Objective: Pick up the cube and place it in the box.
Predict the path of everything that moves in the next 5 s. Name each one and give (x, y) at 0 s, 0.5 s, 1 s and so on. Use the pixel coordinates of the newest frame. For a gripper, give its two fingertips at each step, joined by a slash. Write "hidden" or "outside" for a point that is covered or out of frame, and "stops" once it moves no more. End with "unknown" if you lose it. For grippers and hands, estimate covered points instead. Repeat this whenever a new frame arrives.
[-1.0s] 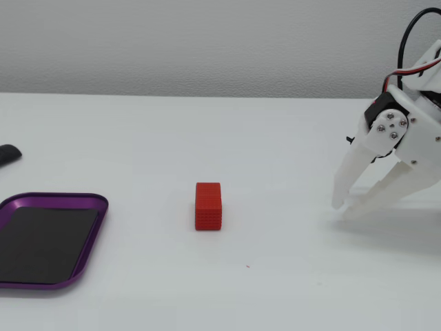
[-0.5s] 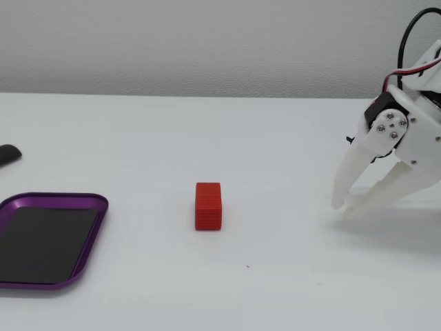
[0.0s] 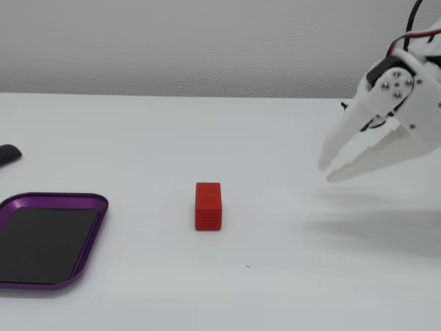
red cube: (208, 206) (208, 206) (208, 206) (208, 206) (207, 202) (172, 171) (51, 135) (35, 219) (39, 243) stops
white robot gripper: (321, 168)/(329, 179) (259, 143)/(287, 154) (187, 175)/(248, 186) (174, 187)/(239, 199) (186, 199)/(236, 209) (153, 171)/(187, 183) (29, 128)/(67, 153) (16, 207)/(61, 224) (46, 159)/(113, 182) (70, 90)/(145, 119) outside

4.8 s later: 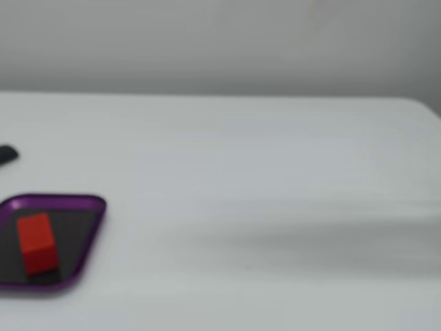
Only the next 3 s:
white robot gripper: outside (287, 121)/(327, 165) (302, 163)/(343, 195) (332, 203)/(352, 216) (345, 211)/(351, 217) stops

